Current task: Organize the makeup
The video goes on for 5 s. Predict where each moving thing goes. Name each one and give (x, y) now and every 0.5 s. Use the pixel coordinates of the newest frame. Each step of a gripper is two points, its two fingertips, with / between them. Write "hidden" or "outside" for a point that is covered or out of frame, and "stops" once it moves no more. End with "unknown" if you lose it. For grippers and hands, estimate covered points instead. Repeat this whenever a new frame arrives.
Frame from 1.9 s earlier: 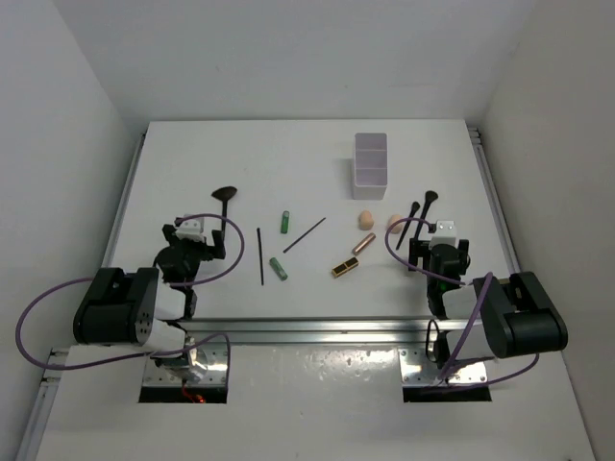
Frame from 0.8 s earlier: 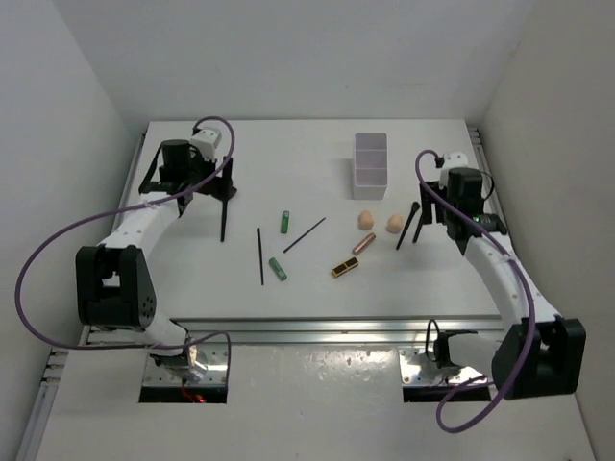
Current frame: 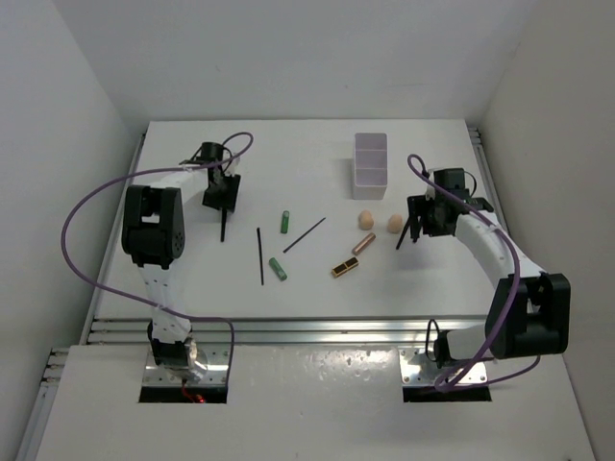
black fan brush: (224, 211) (224, 207) (284, 124) (343, 113) (366, 125) (360, 128) (362, 117) (363, 133) (363, 144) stops
robot's left gripper: (221, 209)/(234, 211) (226, 209)/(227, 209) (267, 110)/(269, 111) (359, 100)/(361, 101) (370, 122)/(372, 122) (360, 122)/(362, 123) (367, 106)/(369, 107) (369, 132)/(370, 133) (355, 124)/(378, 138) (306, 96)/(320, 105) (267, 158)/(280, 167)
robot's right gripper: (414, 233)/(442, 230) (416, 234)/(443, 231) (408, 237)/(435, 235) (401, 239)/(427, 236) (405, 252)/(430, 250) (402, 252)/(427, 251) (404, 253)/(429, 252) (408, 257)/(434, 255) (432, 224)/(447, 226) (424, 217)/(437, 220) (425, 214)/(436, 217)

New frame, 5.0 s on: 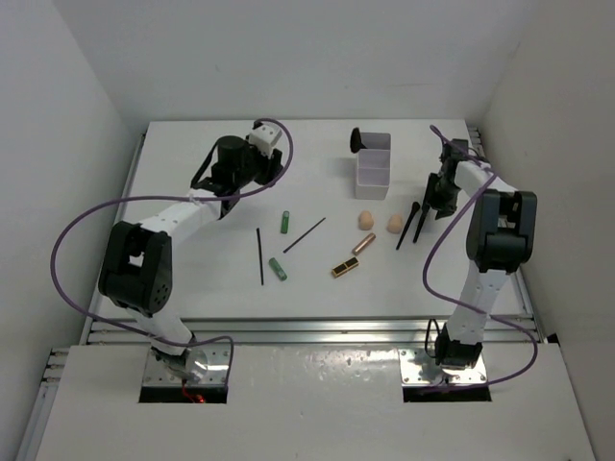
large black powder brush: (424, 216) (424, 216) (426, 218) (431, 172) (386, 120) (368, 116) (373, 134) (382, 146) stops
black makeup pencil: (260, 256) (260, 256) (260, 256) (260, 256) (260, 256) (260, 256) (260, 256) (260, 256) (260, 256) (255, 244) (248, 227)
robot's left gripper: (269, 158)/(282, 166) (259, 164)/(272, 172) (257, 166)/(270, 174) (259, 167)/(269, 173) (257, 164)/(268, 170) (254, 165)/(264, 170) (258, 165)/(271, 173) (253, 193)/(266, 199) (251, 242)/(266, 246) (253, 243)/(254, 243) (255, 213)/(255, 213)
robot's right gripper: (425, 215)/(436, 218) (422, 210)/(432, 213) (430, 213)/(432, 213) (437, 184)/(440, 184) (378, 86)/(381, 85) (366, 111)/(368, 110) (366, 132)/(374, 131) (359, 133)/(393, 125) (379, 200)/(415, 193) (396, 211)/(433, 205) (370, 218)/(401, 204)

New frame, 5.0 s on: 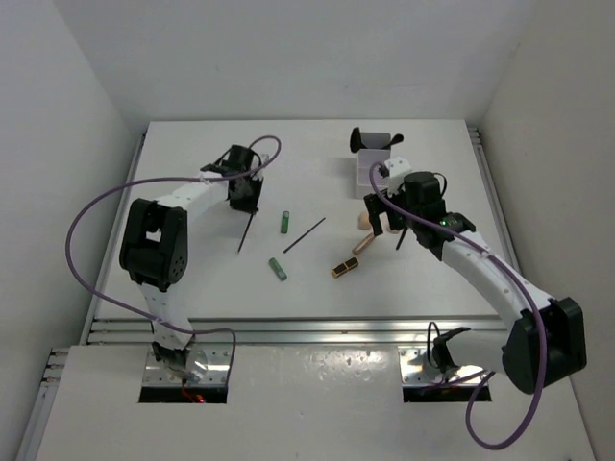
black makeup pencil: (248, 227) (303, 169) (322, 157) (322, 163) (379, 118) (383, 126) (371, 141) stops
robot's left gripper: (255, 213)/(255, 213) (318, 137)/(318, 137) (327, 149)/(327, 149) (324, 153)/(326, 155) (277, 139)/(304, 153) (242, 156)/(272, 166) (247, 163)/(273, 177) (296, 184)/(306, 199) (308, 218)/(319, 233) (306, 222)/(315, 233) (313, 229)/(313, 229)
robot's right gripper: (370, 218)/(401, 204) (325, 174)/(340, 161) (317, 163)/(324, 157) (316, 162)/(317, 162) (375, 119)/(377, 119) (380, 126)/(381, 126) (373, 138)/(383, 136) (376, 117)/(403, 111) (382, 175)/(410, 165) (390, 179)/(419, 168) (397, 177)/(430, 165)

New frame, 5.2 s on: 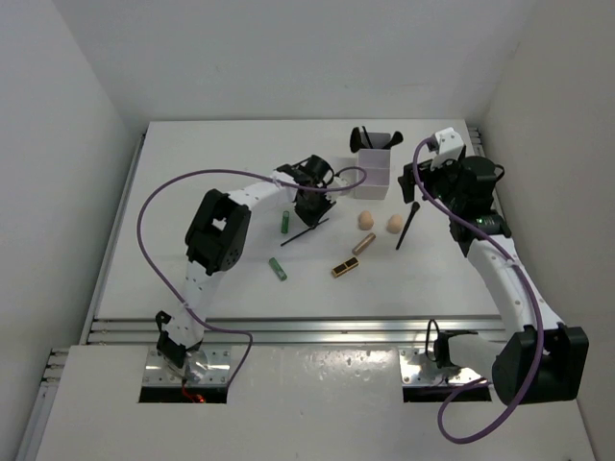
thin black liner brush: (305, 231) (319, 188) (339, 128) (347, 129) (347, 148) (355, 147) (347, 165) (338, 184) (334, 195) (333, 194) (343, 152)
robot's left gripper: (316, 228)/(316, 228) (327, 179)/(327, 179) (344, 115)/(344, 115) (352, 118)/(352, 118) (351, 140)/(351, 140) (322, 136)/(326, 152) (342, 166)/(333, 179) (341, 169)/(333, 178) (338, 173)/(338, 174) (331, 185)/(331, 186) (351, 169)/(352, 170)
robot's right gripper: (399, 177)/(432, 164) (384, 178)/(412, 166) (355, 153)/(371, 148) (337, 149)/(348, 146) (338, 151)/(339, 151) (351, 150)/(352, 150) (336, 176)/(337, 176) (331, 191)/(331, 191) (327, 200)/(328, 200) (365, 163)/(375, 165) (365, 161)/(377, 153)

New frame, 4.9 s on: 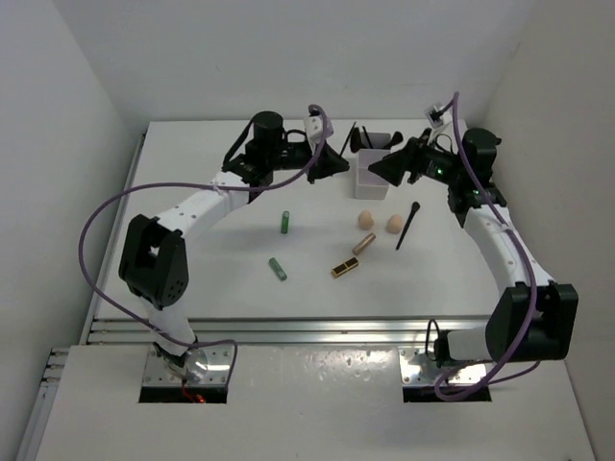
thin black liner brush: (342, 152) (348, 154) (355, 148) (381, 116) (382, 132) (377, 112) (377, 125) (377, 144) stops
robot's left gripper: (349, 166)/(349, 167) (356, 175)/(356, 175) (353, 165)/(360, 185) (289, 147)/(312, 166) (268, 160)/(292, 179) (255, 167)/(279, 184) (236, 163)/(261, 177) (237, 169)/(262, 183) (219, 192)/(248, 203) (209, 208)/(240, 215) (210, 207)/(240, 214)
robot's right gripper: (368, 165)/(381, 157) (346, 147)/(354, 138) (347, 139)/(347, 139) (381, 98)/(382, 98) (381, 122)/(382, 122) (377, 100)/(379, 99) (374, 112)/(375, 112) (362, 126)/(383, 120) (395, 145)/(420, 143) (404, 219)/(420, 221) (409, 219)/(419, 222)

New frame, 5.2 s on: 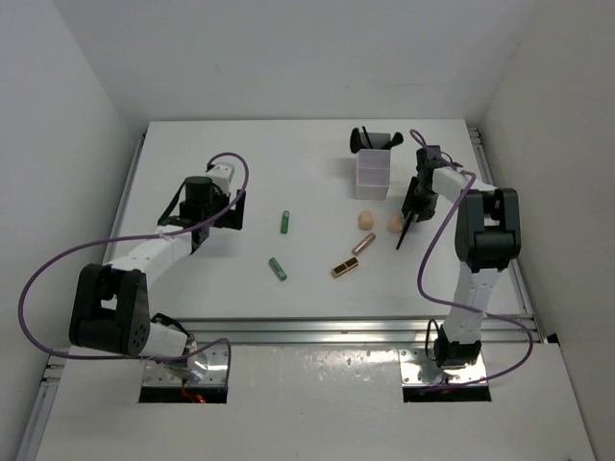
small black round brush: (407, 226) (414, 230) (426, 238) (396, 143) (377, 119) (370, 130) (367, 143) stops
robot's left gripper: (210, 207)/(241, 214) (210, 207)/(240, 214) (209, 204)/(240, 212) (214, 202)/(244, 212) (214, 205)/(243, 214) (212, 201)/(242, 211) (217, 197)/(246, 208) (229, 204)/(256, 217) (226, 216)/(254, 230) (222, 219)/(250, 232) (221, 219)/(249, 232)
robot's right gripper: (407, 217)/(417, 220) (411, 219)/(416, 220) (428, 233)/(429, 233) (394, 128)/(395, 127) (370, 98)/(371, 98) (369, 124)/(371, 124) (365, 136)/(390, 130) (385, 183)/(409, 179) (392, 225)/(413, 226) (389, 229)/(402, 230) (396, 225)/(397, 225)

